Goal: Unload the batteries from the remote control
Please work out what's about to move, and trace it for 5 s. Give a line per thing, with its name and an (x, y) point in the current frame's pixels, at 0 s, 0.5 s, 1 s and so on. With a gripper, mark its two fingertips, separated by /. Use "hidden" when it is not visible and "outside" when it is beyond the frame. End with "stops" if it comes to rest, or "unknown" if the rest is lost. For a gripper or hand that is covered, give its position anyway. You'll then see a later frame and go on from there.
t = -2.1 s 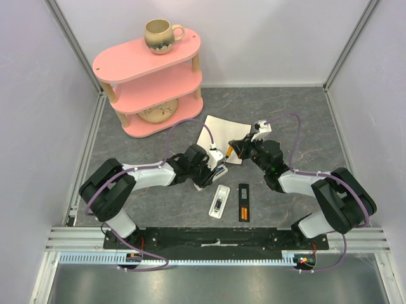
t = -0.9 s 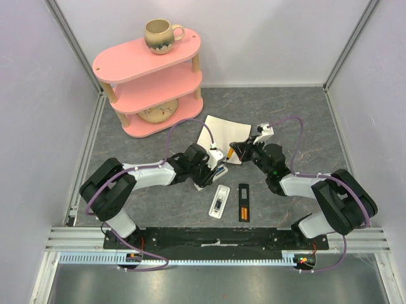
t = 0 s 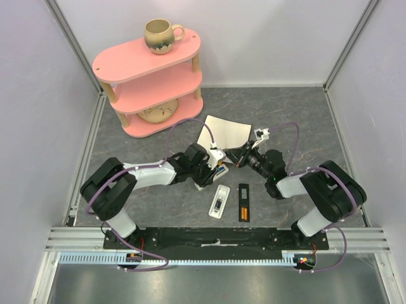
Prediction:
orange-handled screwdriver: (221, 162) (229, 154) (231, 154) (230, 154) (230, 156) (229, 157) (230, 154) (230, 153) (231, 157) stops
robot's right gripper: (224, 150)/(224, 150) (233, 142)/(233, 142) (234, 142)/(234, 142) (233, 142)/(233, 142) (234, 144)/(234, 144) (232, 146)/(232, 146) (234, 142)/(234, 142) (235, 141)/(235, 141) (235, 146)/(235, 146) stops

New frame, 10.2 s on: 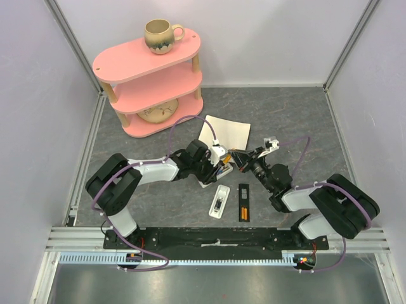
orange-handled screwdriver: (226, 160) (229, 158) (232, 155) (234, 156) (229, 158) (225, 159) (224, 158) (225, 158) (228, 158) (232, 157) (234, 157)
slim white remote control: (216, 175) (217, 175) (217, 175) (218, 175) (218, 175) (218, 175) (218, 175) (218, 175) (218, 175) (212, 174) (191, 167)
blue battery: (225, 169) (226, 169) (226, 169) (226, 169) (226, 169) (226, 169) (226, 169) (226, 169) (233, 175) (240, 182) (240, 182)
robot's left gripper: (212, 175)/(216, 180) (212, 175)/(216, 180) (213, 175)/(217, 180) (213, 175)/(217, 180) (213, 175)/(217, 180) (213, 175)/(217, 180) (213, 175)/(217, 179) (213, 174)/(217, 179) (213, 174)/(217, 179) (213, 174)/(217, 179) (189, 163)/(195, 166)
robot's right gripper: (230, 150)/(230, 150) (232, 151)/(232, 151) (236, 144)/(236, 144) (239, 144)/(239, 144) (231, 147)/(231, 147) (227, 147)/(227, 147) (224, 146)/(224, 146) (225, 148)/(225, 148) (231, 147)/(231, 147) (234, 147)/(234, 147) (237, 147)/(237, 147)

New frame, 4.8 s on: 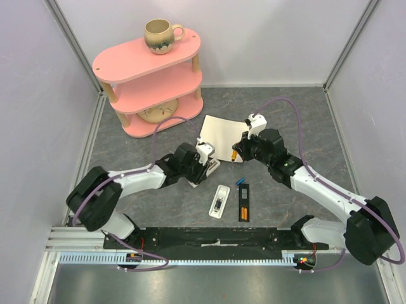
slim white remote control: (205, 173) (174, 158) (170, 161) (174, 164) stops
wide white remote control: (219, 201) (219, 201) (219, 201) (219, 201) (219, 201) hidden hidden hidden (227, 177) (227, 176) (228, 174)
robot's left gripper: (200, 172)/(205, 177) (171, 160)/(178, 161) (166, 163)/(174, 164) (168, 159)/(183, 161) (200, 174)/(213, 182) (209, 204)/(222, 215) (211, 205)/(221, 213) (208, 182)/(215, 191) (216, 178)/(222, 187) (216, 176)/(222, 185) (212, 170)/(222, 182)

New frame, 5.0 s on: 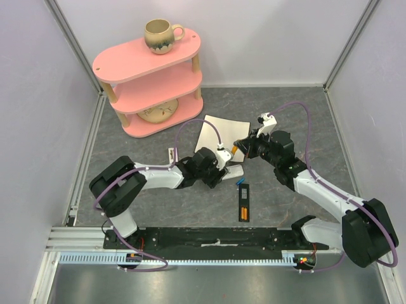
orange-handled screwdriver: (233, 153) (233, 158) (229, 160) (228, 158) (226, 160) (226, 161) (226, 160) (227, 159) (229, 158) (230, 159) (227, 163)
robot's right gripper: (238, 142)/(238, 142) (238, 147)/(238, 147) (233, 150)/(233, 150) (232, 148)/(232, 148) (229, 151)/(229, 151) (231, 150)/(231, 150) (231, 150)/(231, 150) (229, 149)/(229, 149) (235, 149)/(235, 149) (237, 149)/(237, 149) (231, 156)/(231, 156)

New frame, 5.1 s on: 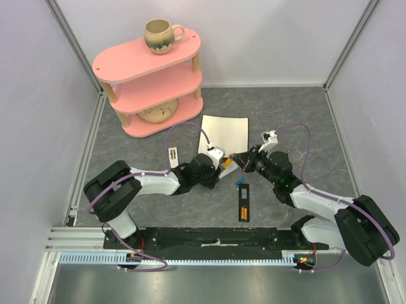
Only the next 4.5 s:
orange-handled screwdriver: (226, 165) (226, 163) (227, 161) (224, 161) (218, 162) (218, 160) (220, 157) stops
black battery: (220, 171) (219, 172) (218, 172) (218, 172) (218, 173) (209, 178) (199, 184) (189, 191) stops
robot's left gripper: (209, 173)/(217, 179) (201, 176)/(216, 187) (200, 168)/(215, 178) (200, 172)/(214, 182) (200, 173)/(214, 183) (199, 173)/(213, 183) (209, 185)/(211, 186) (211, 182)/(211, 182) (210, 172)/(210, 172) (211, 173)/(211, 173)
robot's right gripper: (233, 155)/(233, 155) (235, 148)/(235, 148) (233, 151)/(233, 151) (228, 151)/(228, 151) (222, 152)/(222, 152) (217, 153)/(217, 153) (224, 147)/(224, 147) stops

